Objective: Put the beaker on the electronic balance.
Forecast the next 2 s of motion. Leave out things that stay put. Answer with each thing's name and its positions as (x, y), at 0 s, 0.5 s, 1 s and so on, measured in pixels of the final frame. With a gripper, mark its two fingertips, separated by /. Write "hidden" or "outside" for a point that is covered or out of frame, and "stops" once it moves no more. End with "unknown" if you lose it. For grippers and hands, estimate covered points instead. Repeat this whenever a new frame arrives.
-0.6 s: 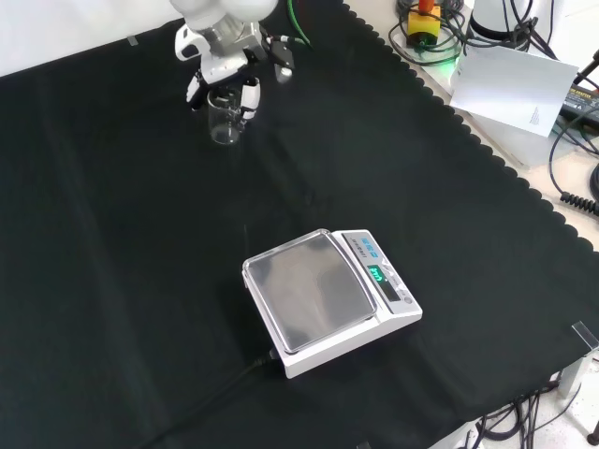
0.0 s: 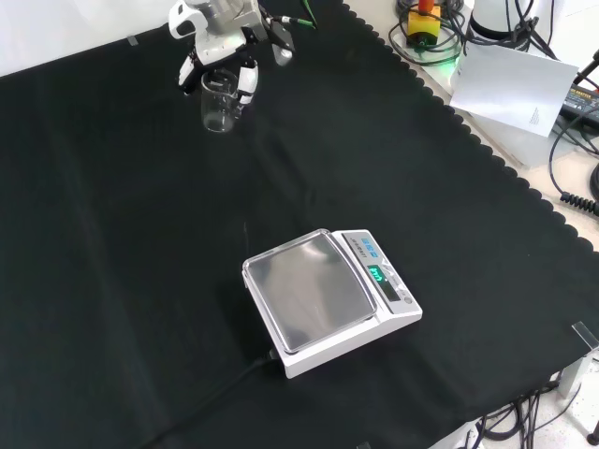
clear glass beaker: (219, 101) (231, 138) (286, 201) (309, 239) (316, 254)
robot gripper: (195, 92)/(237, 109) (203, 136)/(256, 150) (261, 210)/(312, 207) (284, 248)/(335, 237) (290, 269)/(343, 252)

